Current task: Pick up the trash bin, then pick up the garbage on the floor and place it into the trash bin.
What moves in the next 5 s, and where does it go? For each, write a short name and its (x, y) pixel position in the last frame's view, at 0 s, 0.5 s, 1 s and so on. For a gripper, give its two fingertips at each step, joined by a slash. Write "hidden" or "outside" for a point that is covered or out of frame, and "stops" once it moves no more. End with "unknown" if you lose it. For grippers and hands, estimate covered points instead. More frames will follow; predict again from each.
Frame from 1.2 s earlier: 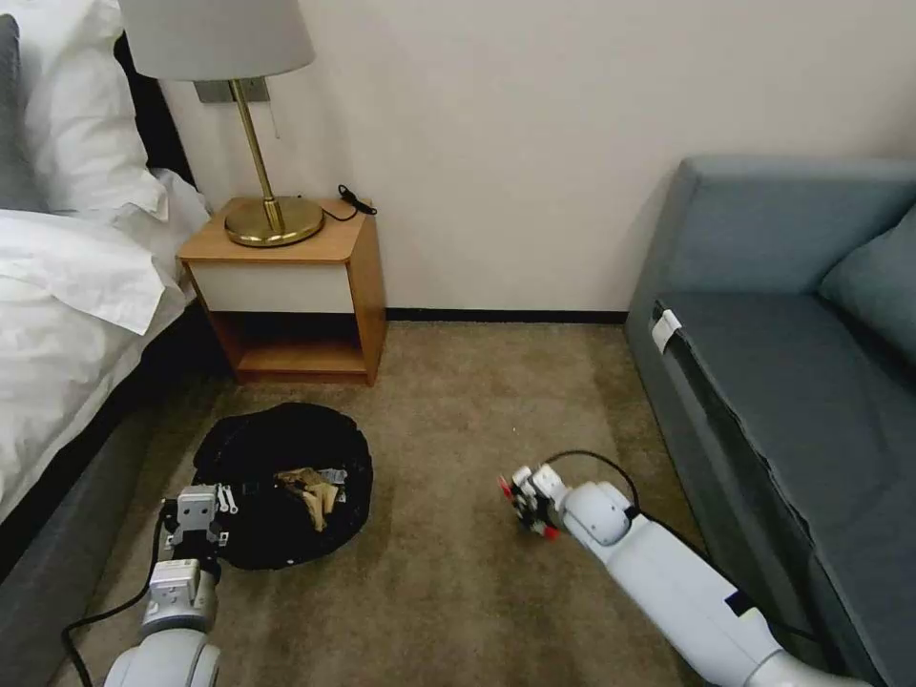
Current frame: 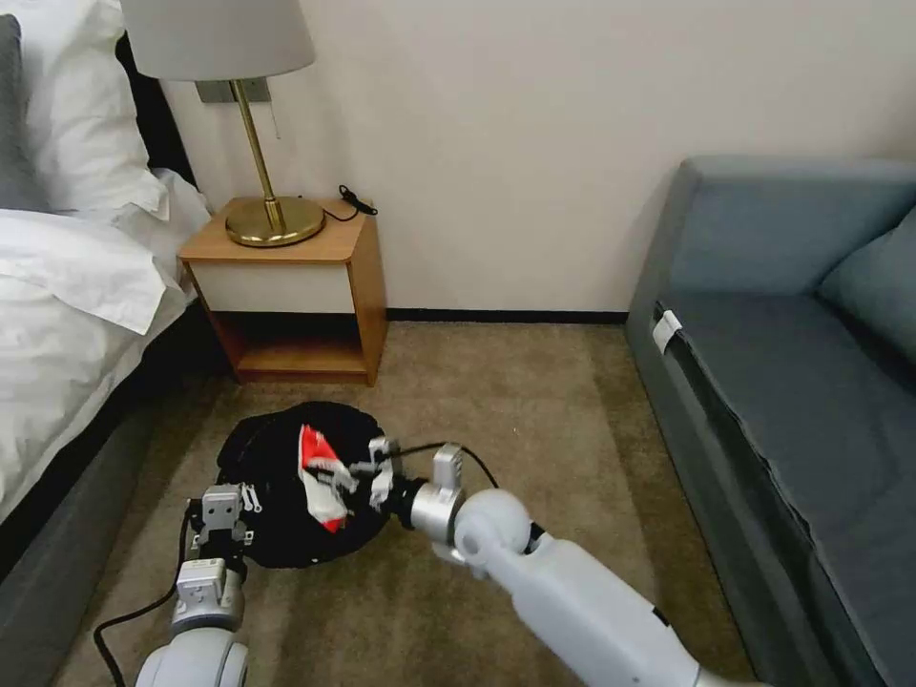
black trash bin: (305, 485) (306, 490) (308, 494) (296, 477) (315, 470) (333, 472) stops
red and white wrapper: (323, 478) (319, 499) (311, 514) (316, 497) (331, 494) hidden hidden hidden hidden hidden hidden
robot's left gripper: (239, 459)/(241, 459) (245, 464)/(246, 464) (239, 465)/(240, 465) (216, 472)/(217, 471) (247, 488)/(248, 487) (262, 481)/(274, 468) (201, 419)/(260, 410) (220, 411)/(295, 415) (224, 420)/(299, 421) stops
robot's right gripper: (312, 468)/(312, 468) (325, 476)/(302, 494) (342, 449)/(295, 484) (430, 322)/(382, 331) (511, 312)/(469, 309) (531, 346)/(487, 345) (574, 378)/(525, 371) (621, 419)/(567, 406) (630, 435)/(576, 418) stops

